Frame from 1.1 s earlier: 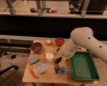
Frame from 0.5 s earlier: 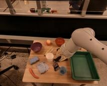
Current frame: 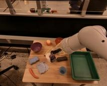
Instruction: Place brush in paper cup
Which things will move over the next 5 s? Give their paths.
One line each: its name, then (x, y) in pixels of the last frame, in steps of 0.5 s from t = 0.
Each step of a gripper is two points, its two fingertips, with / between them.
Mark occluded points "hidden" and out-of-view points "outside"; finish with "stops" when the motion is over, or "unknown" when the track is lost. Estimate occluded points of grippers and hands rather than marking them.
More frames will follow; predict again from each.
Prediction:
black-handled brush: (54, 55) (52, 51) (50, 48) (51, 48) (52, 48) (52, 48) (51, 49) (51, 49) (50, 50) (50, 50) (50, 51)
robot's right gripper: (58, 52)/(55, 48) (55, 48)/(53, 44) (53, 45)/(51, 41) (54, 44)/(52, 41) (55, 44)/(53, 41) (54, 44)/(52, 41) (53, 44)/(51, 41) (53, 45)/(50, 42) (52, 45)/(50, 43) (52, 46)/(49, 43) (52, 46)/(49, 44)

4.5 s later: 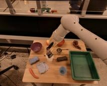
black-handled brush: (50, 50) (50, 51) (50, 52) (50, 52) (49, 53) (49, 52) (49, 52) (50, 51) stops

